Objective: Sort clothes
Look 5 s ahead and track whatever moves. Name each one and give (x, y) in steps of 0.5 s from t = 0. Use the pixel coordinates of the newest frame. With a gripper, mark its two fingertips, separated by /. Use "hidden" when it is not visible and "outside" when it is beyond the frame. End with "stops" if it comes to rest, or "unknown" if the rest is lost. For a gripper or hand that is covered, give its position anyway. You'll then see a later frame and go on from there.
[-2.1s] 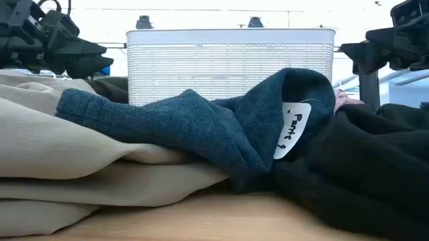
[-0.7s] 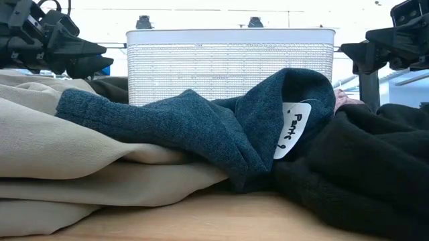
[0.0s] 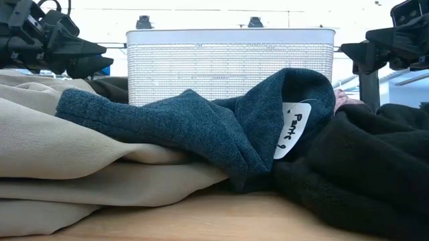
left gripper: (107, 50)/(113, 61) (107, 50)/(113, 61) (107, 50)/(114, 62) (108, 50)/(115, 62) (103, 42)/(95, 47) (96, 32)/(70, 29) (89, 22)/(45, 10) (102, 16)/(32, 5) (108, 13)/(57, 0) (103, 10)/(56, 0) (96, 8)/(54, 0)
right gripper: (340, 48)/(354, 71) (340, 48)/(354, 71) (340, 47)/(354, 71) (340, 47)/(354, 71) (343, 37)/(356, 55) (346, 24)/(358, 34) (349, 12)/(360, 14) outside outside outside outside

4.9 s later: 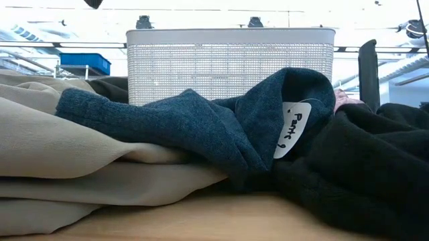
blue knit sock: (214, 124) (214, 124) (214, 124) (214, 124) (214, 124) (214, 124) (214, 124) (214, 124) (217, 108) (225, 70) (233, 32)
left gripper: (96, 8)/(54, 0) outside outside outside outside (101, 13)/(104, 0) (101, 25)/(119, 14) (113, 49)/(127, 30) (134, 53)/(128, 20) (139, 34)/(127, 6) outside
right gripper: outside outside (326, 31)/(290, 75) (326, 33)/(287, 70) (325, 37)/(283, 64) (324, 40)/(279, 58) (306, 85)/(273, 78) (293, 103)/(275, 87) (292, 92)/(282, 82) outside outside

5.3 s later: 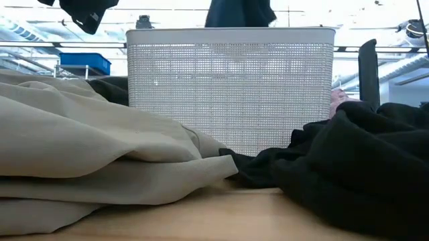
blue knit sock: (239, 9) (238, 63) (250, 97) (253, 108) (254, 110) (254, 120) (253, 127) (252, 131) stops
left gripper: outside outside outside outside outside outside outside (1, 89)/(0, 84) (3, 104)/(0, 100) (3, 113)/(0, 110) (3, 122)/(0, 120)
right gripper: outside (248, 17)/(244, 12) (258, 55)/(252, 51) (264, 69)/(253, 63) (271, 63)/(254, 55) (279, 39)/(265, 32) (281, 19)/(260, 15) (277, 11)/(266, 9) (263, 24)/(287, 19) (261, 24)/(285, 19) (258, 23)/(282, 19)

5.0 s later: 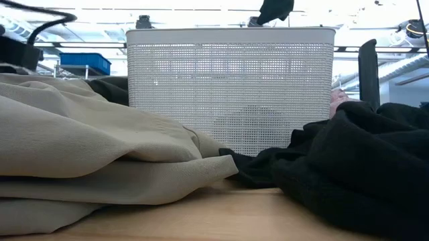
black Puma boxer briefs: hidden hidden (54, 48) (62, 33) (68, 20) (71, 13) (78, 8) (165, 11) (307, 17) (341, 58) (354, 77)
beige shorts: (84, 153) (84, 149) (86, 137) (86, 134) (86, 132) (86, 132) (86, 133) (86, 139) (86, 149) stops
left gripper: (3, 122)/(0, 120) (19, 70)/(12, 69) (55, 13)/(48, 12) outside outside outside outside outside outside outside outside
right gripper: (258, 23)/(282, 19) (258, 23)/(284, 19) (247, 0)/(273, 9) outside outside outside outside outside outside outside outside

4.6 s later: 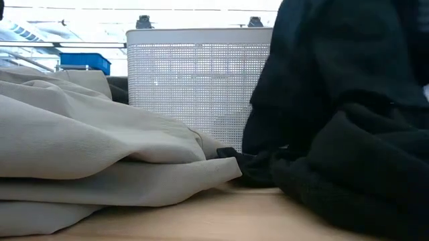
black Puma boxer briefs: (342, 68) (357, 79) (360, 88) (364, 94) (367, 87) (367, 84) (365, 88) (363, 91) stops
left gripper: outside outside outside outside outside outside (86, 42)/(82, 29) (83, 59)/(79, 46) (83, 76)/(79, 60) (86, 89)/(83, 78) (88, 68)/(88, 63)

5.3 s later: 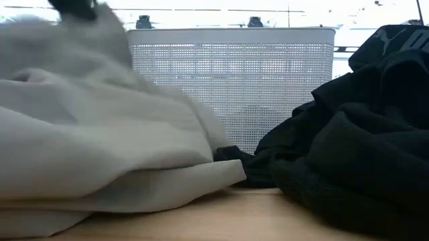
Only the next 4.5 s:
black Puma boxer briefs: (363, 91) (363, 92) (363, 92) (363, 97) (363, 103) (363, 107) (362, 108) (359, 109) stops
beige shorts: (90, 129) (134, 116) (178, 104) (178, 106) (172, 107) (167, 107) (163, 103) (172, 88) (211, 48) (188, 42)
right gripper: outside outside outside outside outside (364, 83)/(364, 71) (352, 82)/(352, 75) outside outside outside

